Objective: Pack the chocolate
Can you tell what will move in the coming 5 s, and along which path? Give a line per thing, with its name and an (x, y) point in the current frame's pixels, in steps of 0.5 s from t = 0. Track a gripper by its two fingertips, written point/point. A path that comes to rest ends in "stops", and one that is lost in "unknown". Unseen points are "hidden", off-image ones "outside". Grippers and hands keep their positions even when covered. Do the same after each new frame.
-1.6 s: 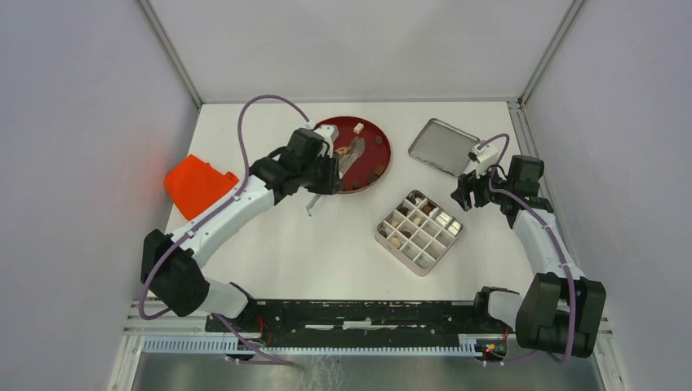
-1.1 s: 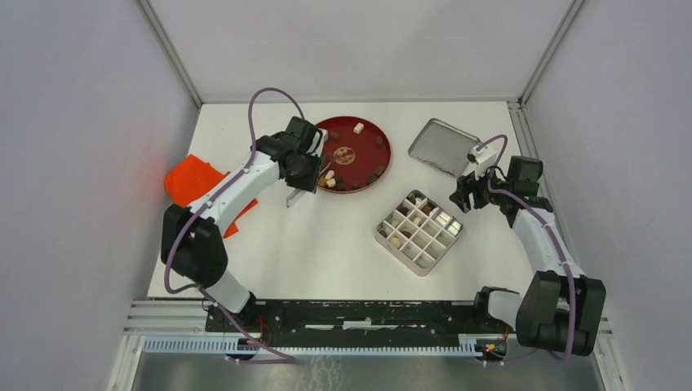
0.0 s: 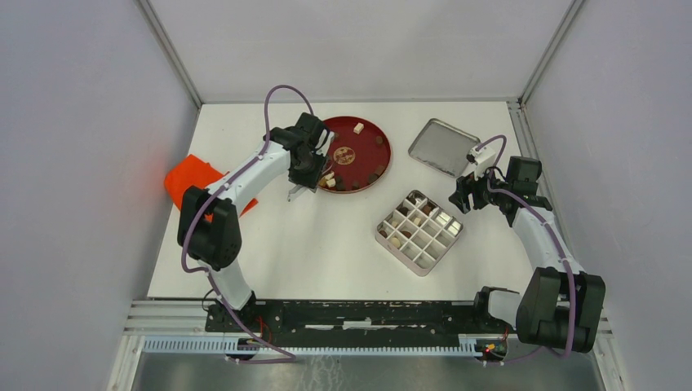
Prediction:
metal tongs with white handle: (310, 181) (309, 183) (308, 184) (309, 182) (310, 179) (311, 176) (328, 174) (328, 176) (302, 173) (299, 178) (301, 180)
robot's left gripper: (306, 187)/(314, 190) (305, 188)/(314, 191) (303, 189)/(312, 193) (304, 190)/(312, 193) (306, 182)/(313, 184) (309, 181)/(316, 184) (327, 185)/(333, 186) (328, 186)/(333, 187) (301, 182)/(308, 183) (299, 184)/(306, 185) (298, 189)/(306, 191)
robot's right gripper: (450, 197)/(466, 186) (450, 198)/(466, 186) (450, 198)/(466, 186) (450, 198)/(466, 186) (450, 198)/(466, 186) (449, 198)/(465, 187) (436, 202)/(448, 184) (415, 205)/(420, 180) (416, 211)/(422, 187) stops

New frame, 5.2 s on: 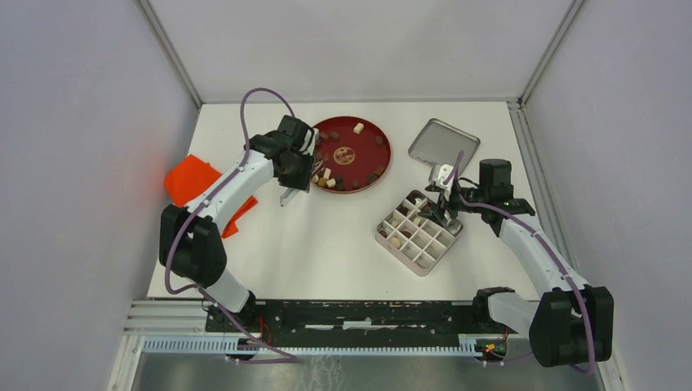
metal tongs with white handle: (302, 181) (303, 183) (305, 185) (307, 186) (309, 184) (310, 180) (310, 174) (316, 178) (340, 204) (359, 250) (370, 269)
cream chocolate piece: (327, 173) (327, 173) (327, 173) (327, 172) (327, 170) (327, 164) (328, 153) (338, 152) (377, 173) (399, 224) (410, 245)
robot's left gripper: (300, 188)/(308, 190) (302, 190)/(310, 192) (303, 194)/(312, 196) (303, 198)/(312, 200) (306, 190)/(313, 192) (307, 188)/(315, 190) (309, 179)/(316, 181) (313, 184)/(320, 185) (340, 220)/(346, 223) (357, 273)/(362, 278) (369, 272)/(375, 277)
robot's right gripper: (418, 212)/(425, 189) (418, 213)/(425, 190) (418, 213)/(425, 190) (418, 214)/(425, 191) (418, 213)/(425, 190) (418, 213)/(425, 190) (419, 212)/(426, 189) (422, 211)/(431, 188) (432, 202)/(444, 182) (441, 194)/(457, 176) (441, 195)/(456, 177)

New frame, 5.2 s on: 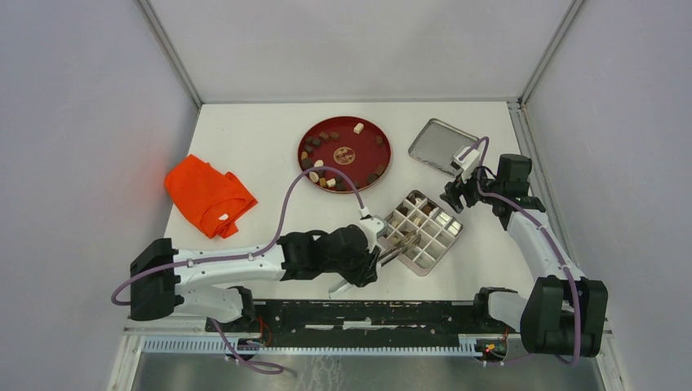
metal tongs with white handle: (373, 267) (373, 269) (373, 271) (374, 271) (349, 234) (323, 196) (306, 179) stops
robot's left gripper: (370, 272)/(376, 277) (369, 275)/(375, 280) (367, 277)/(374, 282) (368, 277)/(375, 283) (369, 271)/(375, 276) (323, 209)/(331, 210) (305, 187)/(312, 188) stops

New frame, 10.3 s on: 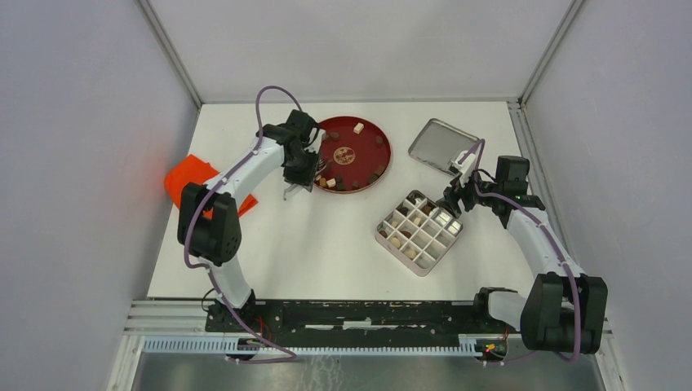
metal tongs with white handle: (305, 180) (306, 174) (308, 171) (324, 193) (353, 232) (370, 251) (378, 253) (380, 255) (381, 256) (382, 251) (382, 245)
dark chocolate piece: (323, 165) (324, 158) (329, 150) (359, 166) (397, 209) (414, 230) (417, 234) (417, 236) (417, 238) stops
robot's left gripper: (303, 188)/(310, 190) (304, 182)/(312, 184) (307, 179)/(314, 181) (322, 205)/(328, 207) (356, 253)/(361, 256) (366, 271)/(371, 275) (374, 264)/(380, 269) (375, 263)/(381, 267) (374, 265)/(381, 270) (373, 264)/(380, 270) (378, 255)/(385, 260)

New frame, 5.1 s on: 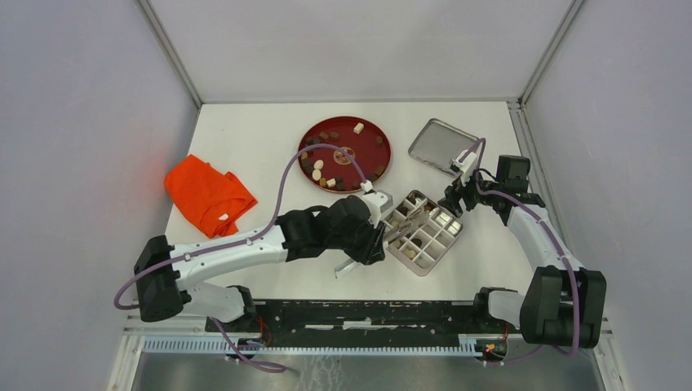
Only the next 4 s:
metal tongs with white handle: (382, 243) (363, 222) (339, 194) (322, 180) (322, 152) (330, 147) (338, 143) stops
robot's left gripper: (377, 251)/(383, 255) (359, 230)/(366, 233) (337, 202)/(344, 204) (319, 189)/(326, 190) (321, 162)/(328, 163) (332, 157)/(338, 158) (333, 150)/(341, 151) stops

